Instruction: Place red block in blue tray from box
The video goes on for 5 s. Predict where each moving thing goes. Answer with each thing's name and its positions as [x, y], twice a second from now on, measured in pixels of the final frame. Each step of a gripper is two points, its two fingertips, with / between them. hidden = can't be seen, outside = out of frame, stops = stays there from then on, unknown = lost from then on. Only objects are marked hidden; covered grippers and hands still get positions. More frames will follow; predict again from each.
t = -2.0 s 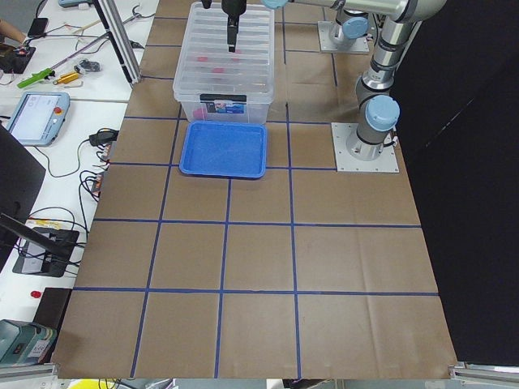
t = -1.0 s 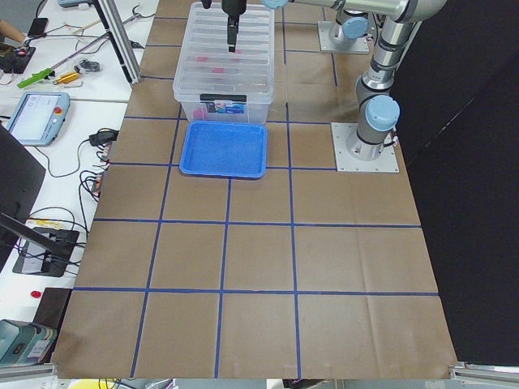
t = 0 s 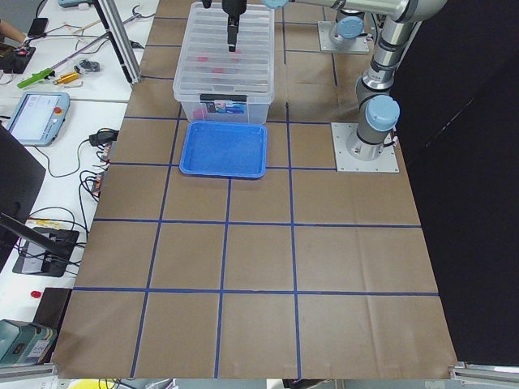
clear plastic box lid: [228, 49] [228, 47] [228, 42] [229, 34] [230, 26] [231, 20] [231, 15] stops
robot's left gripper: [232, 51]/[234, 35] [232, 51]/[234, 35] [232, 51]/[234, 35] [232, 51]/[234, 35] [232, 51]/[234, 35] [232, 51]/[234, 35] [232, 51]/[234, 35] [232, 51]/[234, 35] [232, 51]/[234, 35] [230, 55]/[240, 40] [228, 64]/[249, 56]
robot's right gripper: [247, 3]/outside [249, 8]/outside [248, 7]/outside [248, 1]/outside outside outside outside outside outside outside outside

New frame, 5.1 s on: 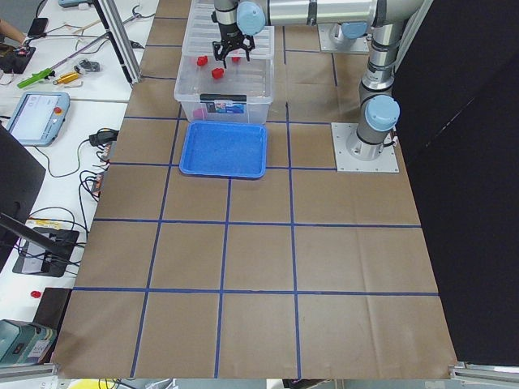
red block: hidden hidden hidden hidden hidden [228, 85] [223, 71] [219, 106] [226, 139] [228, 144] [230, 148]
robot's left gripper: [226, 68]/[247, 62] [217, 88]/[238, 87] [220, 99]/[239, 98] [228, 106]/[245, 104] [232, 105]/[240, 105] [227, 82]/[235, 81] [220, 72]/[229, 71] [211, 112]/[220, 110] [224, 144]/[232, 143] [227, 150]/[235, 149] [217, 144]/[238, 141]

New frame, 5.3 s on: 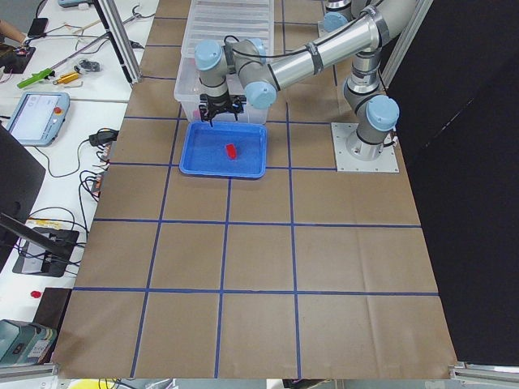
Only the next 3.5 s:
clear plastic box lid: [231, 16] [230, 23] [229, 30] [229, 37] [228, 43] stops
robot's left gripper: [214, 125]/[236, 120] [216, 79]/[238, 69] [225, 63]/[242, 50] [243, 60]/[254, 45] [244, 60]/[247, 44] stops
robot's right gripper: outside outside outside outside [245, 3]/outside outside outside outside

